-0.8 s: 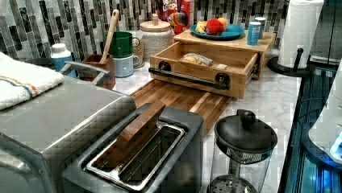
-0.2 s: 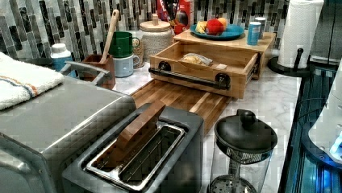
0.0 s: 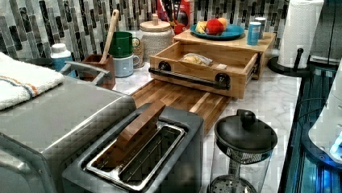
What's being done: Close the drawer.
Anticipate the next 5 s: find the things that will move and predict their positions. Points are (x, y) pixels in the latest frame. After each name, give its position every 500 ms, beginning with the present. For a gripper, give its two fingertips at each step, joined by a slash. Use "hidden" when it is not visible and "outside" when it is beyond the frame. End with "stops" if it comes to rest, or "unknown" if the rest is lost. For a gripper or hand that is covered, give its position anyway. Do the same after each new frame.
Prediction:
wooden drawer with black handle: (204, 68) (204, 68) (204, 68) (204, 68) (204, 68) (204, 68) (204, 68) (204, 68) (206, 66) (211, 62) (215, 58)
black robot gripper: (170, 23)/(176, 22) outside outside (148, 49)/(164, 44) (161, 71)/(165, 70) (169, 84)/(171, 83) (175, 94)/(177, 93) (178, 88)/(180, 87) (181, 82)/(183, 82) (186, 77)/(188, 76) (192, 71)/(194, 71)

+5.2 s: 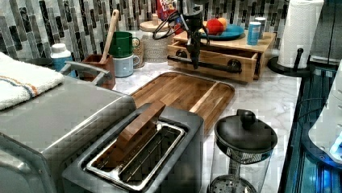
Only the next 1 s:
black robot gripper: (194, 69)/(197, 69) (202, 63)/(204, 63) (202, 63)/(204, 63)

